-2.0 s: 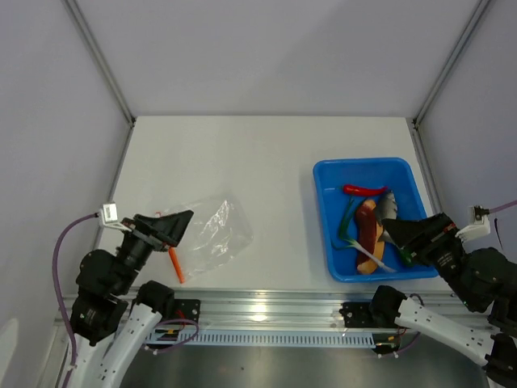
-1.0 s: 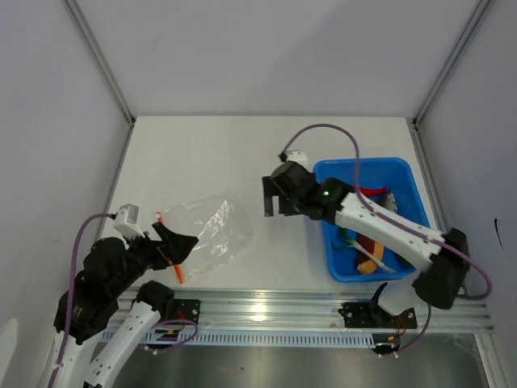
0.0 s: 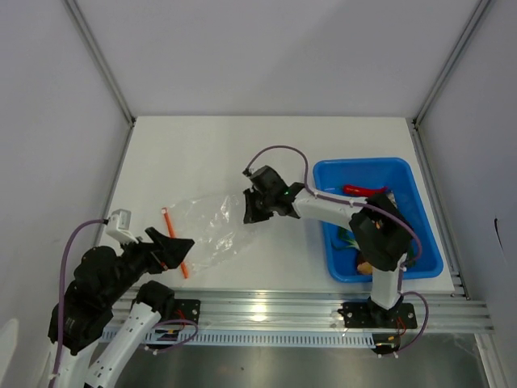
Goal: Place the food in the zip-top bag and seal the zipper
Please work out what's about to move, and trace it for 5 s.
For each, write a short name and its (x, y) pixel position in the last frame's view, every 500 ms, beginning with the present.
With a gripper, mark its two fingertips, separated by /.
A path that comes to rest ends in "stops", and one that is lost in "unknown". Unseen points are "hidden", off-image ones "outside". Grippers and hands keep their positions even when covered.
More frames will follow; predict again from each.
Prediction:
clear zip-top bag with orange zipper: (212, 233) (274, 172) (297, 209) (297, 210) (295, 205) (295, 205) (291, 199) (273, 199) (230, 213) (224, 215) (225, 215)
robot's left gripper: (171, 243)/(192, 239) (174, 233)/(193, 230) (213, 220)/(223, 220) (237, 221)/(240, 214) (251, 223)/(249, 211) (266, 227)/(265, 217) (271, 217)/(271, 217) (249, 188)/(249, 188) (217, 216)/(217, 216) (217, 221)/(217, 221) (221, 220)/(221, 220)
robot's right gripper: (245, 220)/(245, 220) (301, 165)/(301, 165) (325, 183)/(325, 183) (329, 181)/(329, 181) (330, 173)/(330, 173) (330, 173)/(330, 173) (321, 181)/(322, 181) (309, 203)/(322, 204) (296, 207)/(319, 205) (247, 205)/(265, 202) (221, 198)/(235, 196)

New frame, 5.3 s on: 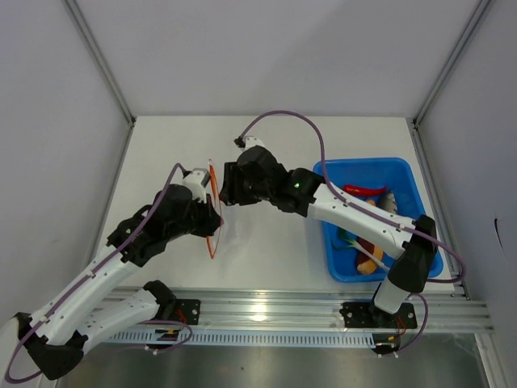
clear zip-top bag with orange zipper: (225, 215) (225, 215) (225, 215) (228, 223) (230, 227) (229, 222) (241, 222) (249, 225) (242, 224) (235, 224) (230, 224)
robot's left gripper: (222, 220)/(222, 220) (222, 220)/(222, 220) (221, 219)/(221, 219) (219, 221)/(219, 221) (216, 219)/(216, 219) (214, 217)/(214, 217) (223, 224)/(228, 226) (230, 226)/(241, 232) (241, 225)/(245, 227) (229, 218)/(229, 218) (211, 217)/(212, 217)
robot's right gripper: (221, 196)/(235, 194) (218, 202)/(234, 199) (217, 201)/(232, 198) (225, 207)/(225, 207) (243, 209)/(260, 207) (241, 215)/(241, 215) (250, 210)/(250, 210) (244, 214)/(244, 214) (241, 217)/(241, 217) (244, 209)/(244, 209) (248, 208)/(248, 208)

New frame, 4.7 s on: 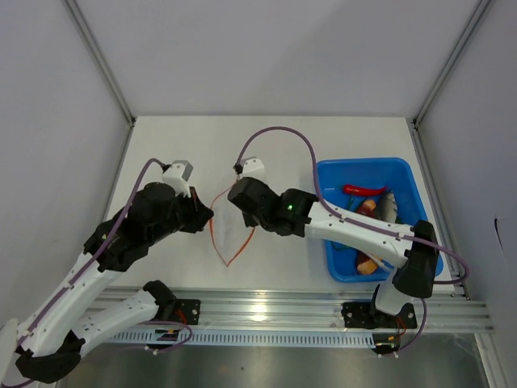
clear zip-top bag with orange zipper: (233, 224) (231, 223) (232, 221) (232, 219) (234, 218) (243, 214) (253, 211) (256, 213) (256, 216) stops
robot's left gripper: (213, 212)/(213, 212) (216, 220)/(221, 220) (223, 220)/(232, 222) (220, 221)/(220, 221) (220, 213)/(220, 213) (235, 209)/(235, 209) (248, 205)/(248, 205) (255, 205)/(255, 205) (258, 210)/(258, 210) stops
robot's right gripper: (250, 210)/(250, 210) (246, 208)/(246, 208) (242, 210)/(242, 210) (245, 208)/(245, 208) (253, 208)/(274, 204) (279, 182)/(308, 180) (357, 188)/(385, 201) (363, 210)/(389, 223) (377, 218)/(402, 230) (385, 220)/(391, 223) (382, 206)/(382, 206)

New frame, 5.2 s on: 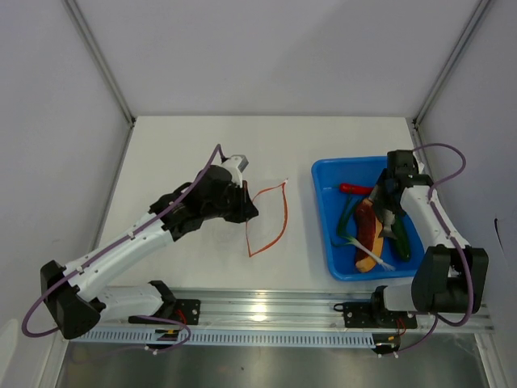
grey toy fish: (388, 212) (388, 211) (388, 208) (383, 202) (367, 196) (314, 196) (290, 219) (281, 216) (273, 212) (268, 214) (268, 217)
robot's left gripper: (258, 212)/(258, 212) (259, 213)/(259, 213) (260, 214)/(260, 214) (260, 215)/(260, 215) (260, 215)/(260, 215) (257, 208)/(257, 208) (250, 201)/(250, 201) (251, 202)/(251, 202) (253, 204)/(253, 204) (253, 205)/(253, 205) (257, 207)/(257, 207)
robot's right gripper: (376, 203)/(394, 211) (375, 205)/(399, 216) (377, 202)/(393, 211) (381, 201)/(386, 204) (362, 191)/(367, 195) (312, 204)/(314, 208) (287, 219)/(288, 225) (280, 210)/(281, 217) (273, 208)/(274, 215) (267, 212)/(269, 219) (267, 214)/(269, 220)

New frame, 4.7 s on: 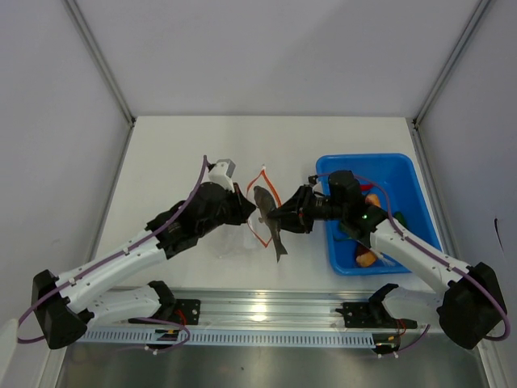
clear zip-top bag with orange zipper: (251, 217) (253, 218) (252, 222) (253, 225) (256, 229) (258, 230) (260, 229) (266, 222) (275, 216) (266, 218) (259, 224)
grey toy fish: (270, 221) (267, 213) (265, 211) (262, 213) (251, 236) (246, 246) (249, 243) (265, 236) (289, 226) (270, 238) (255, 249)
robot's left gripper: (254, 206)/(254, 206) (258, 211)/(258, 211) (260, 215)/(260, 215) (267, 215)/(267, 215) (267, 216)/(267, 216) (264, 216)/(264, 216) (261, 216)/(261, 216) (263, 218)/(263, 218) (260, 218)/(260, 218) (257, 225)/(257, 225) (258, 215)/(258, 215)
robot's right gripper: (268, 217)/(270, 223) (264, 210)/(266, 216) (263, 202)/(265, 208) (262, 210)/(266, 215) (257, 213)/(272, 225) (276, 203)/(291, 210) (294, 223)/(306, 227) (290, 230)/(293, 231) (273, 197)/(273, 197) (272, 219)/(272, 219) (266, 205)/(285, 206)

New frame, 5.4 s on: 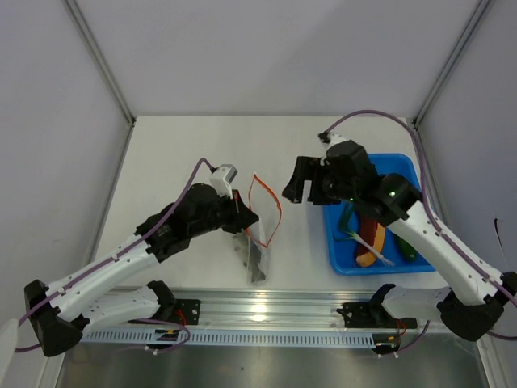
red and orange meat slab: (370, 230) (370, 230) (370, 230) (370, 230) (371, 228) (376, 214) (375, 186) (343, 159) (294, 149) (272, 165) (263, 189)
robot's right gripper: (285, 192)/(311, 193) (355, 177)/(381, 189) (353, 209)/(375, 215) (356, 217)/(368, 219) (366, 219)/(366, 219) (376, 189)/(376, 189) (386, 169)/(386, 169) (345, 145)/(345, 145) (289, 134)/(289, 134) (271, 157)/(271, 157) (264, 182)/(264, 182)

